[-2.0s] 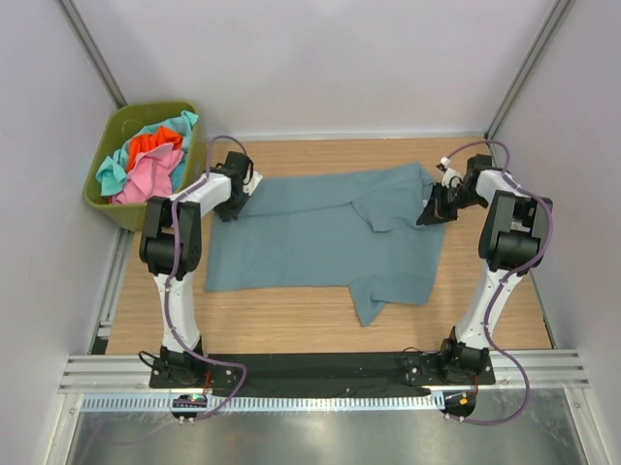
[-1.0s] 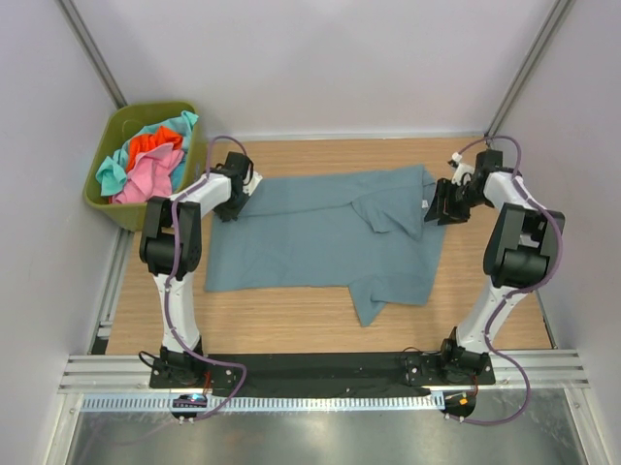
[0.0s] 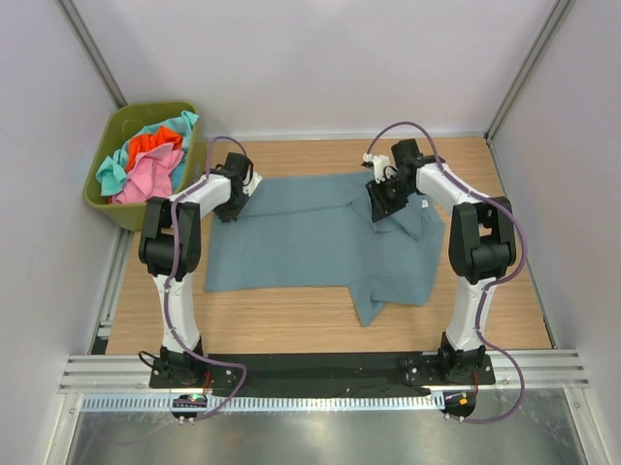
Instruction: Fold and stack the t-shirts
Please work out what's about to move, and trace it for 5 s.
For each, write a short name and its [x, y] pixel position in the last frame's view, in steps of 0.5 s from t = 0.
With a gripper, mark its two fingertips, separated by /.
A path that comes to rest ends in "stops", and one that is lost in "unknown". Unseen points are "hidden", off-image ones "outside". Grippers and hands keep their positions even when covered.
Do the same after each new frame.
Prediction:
blue-grey t-shirt: [332, 236] [332, 236] [332, 236] [332, 236] [332, 236] [332, 236] [332, 233] [334, 223] [338, 211] stops
robot's left gripper: [224, 219]/[224, 220] [224, 219]/[224, 220] [224, 219]/[224, 219] [224, 219]/[224, 219] [224, 217]/[226, 218] [227, 173]/[251, 184] [233, 193]/[254, 202] [237, 178]/[258, 187] [237, 164]/[262, 175] [220, 160]/[253, 173] [219, 212]/[246, 221]
robot's right gripper: [373, 221]/[380, 217] [370, 226]/[377, 222] [375, 229]/[375, 229] [367, 228]/[367, 228] [372, 213]/[381, 210] [391, 189]/[403, 188] [399, 197]/[410, 197] [409, 187]/[422, 186] [413, 174]/[427, 172] [434, 176]/[448, 173] [415, 250]/[422, 248]

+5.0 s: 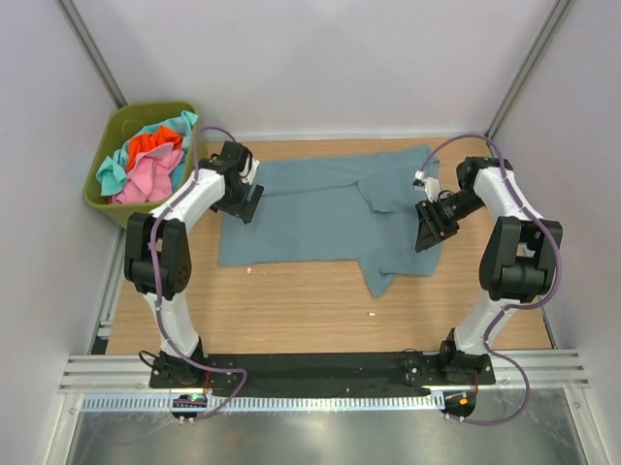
robot's right gripper: [415, 250]/[422, 248] [409, 291]/[415, 287] [409, 288]/[415, 285] [409, 273]/[416, 269] [412, 260]/[418, 256] [410, 275]/[416, 268] [408, 276]/[414, 267] [413, 269]/[414, 268] [410, 230]/[412, 228] [409, 218]/[415, 212] [411, 240]/[416, 242]

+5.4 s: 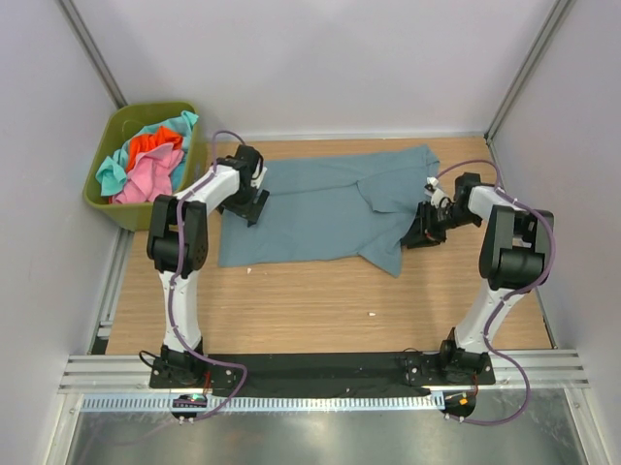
robot's left gripper: [224, 214]/[249, 224] [224, 213]/[249, 224] [224, 213]/[249, 224] [226, 213]/[251, 225] [226, 213]/[251, 225] [204, 226]/[232, 237] [207, 260]/[226, 262] [216, 264]/[233, 263] [216, 266]/[229, 266] [224, 265]/[224, 265] [220, 258]/[220, 258]
robot's right gripper: [402, 243]/[407, 246] [401, 245]/[406, 248] [401, 242]/[405, 245] [402, 243]/[402, 243] [412, 236]/[412, 236] [424, 231]/[424, 231] [426, 243]/[426, 243] [426, 244]/[426, 244] [426, 245]/[426, 245] [427, 248]/[427, 248] [434, 235]/[434, 235]

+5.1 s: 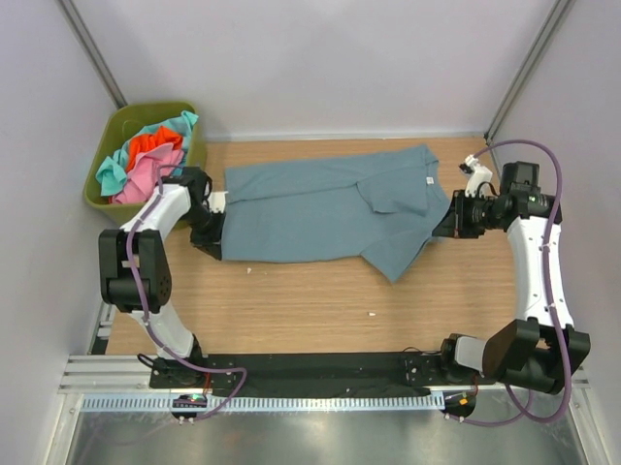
blue-grey t-shirt: [337, 208] [337, 203] [339, 192] stops
robot's left gripper: [220, 258]/[220, 258] [222, 235]/[222, 235] [225, 202]/[225, 202] [210, 192]/[225, 195] [252, 198]/[267, 204] [257, 214]/[270, 219] [259, 213]/[272, 218] [258, 212]/[271, 216] [258, 211]/[271, 216] [255, 214]/[268, 219] [252, 212]/[268, 218]
robot's right gripper: [435, 232]/[435, 232] [437, 212]/[437, 212] [441, 151]/[441, 151] [405, 149]/[420, 150] [404, 165]/[417, 167] [376, 186]/[387, 189] [382, 190]/[394, 191] [384, 194]/[394, 195] [389, 184]/[389, 184] [364, 157]/[369, 156] [372, 148]/[386, 146]

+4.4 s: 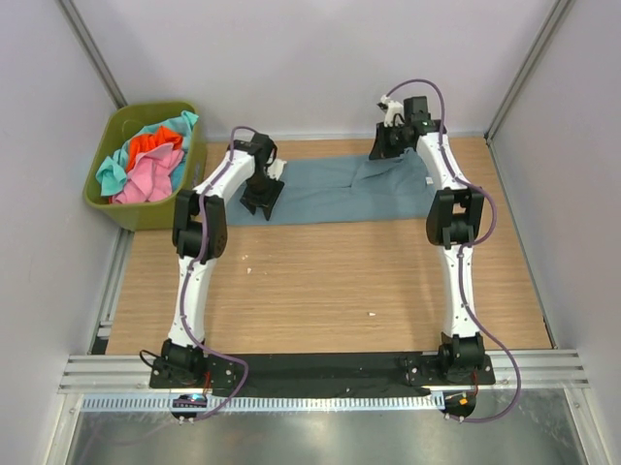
blue-grey t-shirt: [338, 189] [338, 189] [338, 189] [338, 192] [340, 201] [340, 201] [341, 201] [341, 202] [341, 210] [344, 217] [348, 221]
robot's left gripper: [256, 214]/[269, 219] [254, 214]/[267, 218] [236, 197]/[254, 204] [236, 213]/[253, 221] [242, 241]/[259, 251] [237, 208]/[254, 223] [232, 217]/[246, 232] [234, 223]/[246, 238] [266, 252]/[272, 271] [288, 270]/[294, 290] [306, 277]/[312, 297]
robot's right gripper: [368, 159]/[370, 158] [369, 148]/[381, 145] [391, 174]/[408, 174] [395, 182]/[412, 182] [393, 177]/[413, 177] [401, 157]/[423, 157] [400, 175]/[422, 175] [394, 188]/[414, 187] [386, 175]/[406, 175] [376, 167]/[397, 168] [378, 169]/[399, 169]

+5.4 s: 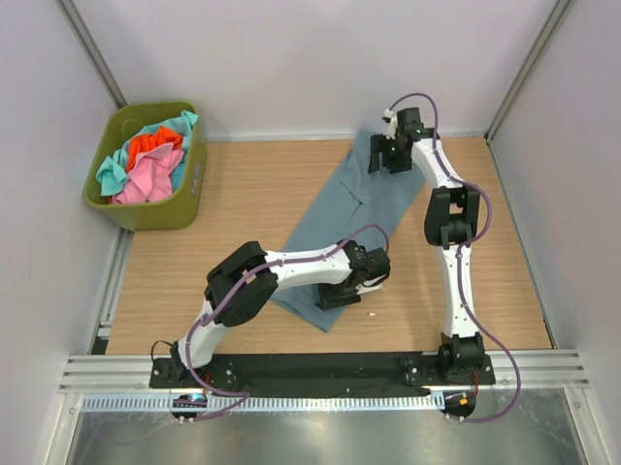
blue-grey t-shirt: [349, 226] [346, 232] [343, 235] [339, 239] [339, 239] [339, 239] [339, 239] [339, 238] [339, 224] [340, 206] [340, 198]
robot's left gripper: [314, 284]/[319, 305] [342, 297]/[345, 318] [346, 297]/[349, 321] [364, 262]/[375, 301] [268, 259]/[297, 263] [266, 313]/[289, 301] [280, 319]/[294, 308] [292, 323]/[297, 320] [299, 295]/[299, 295] [301, 232]/[301, 232] [300, 200]/[304, 197]
robot's right gripper: [368, 173]/[388, 173] [337, 169]/[357, 167] [329, 169]/[349, 167] [364, 128]/[390, 128] [374, 274]/[395, 291] [369, 302]/[389, 322] [358, 321]/[376, 336] [356, 326]/[367, 334] [365, 305]/[365, 305] [370, 258]/[370, 258] [363, 208]/[367, 212]

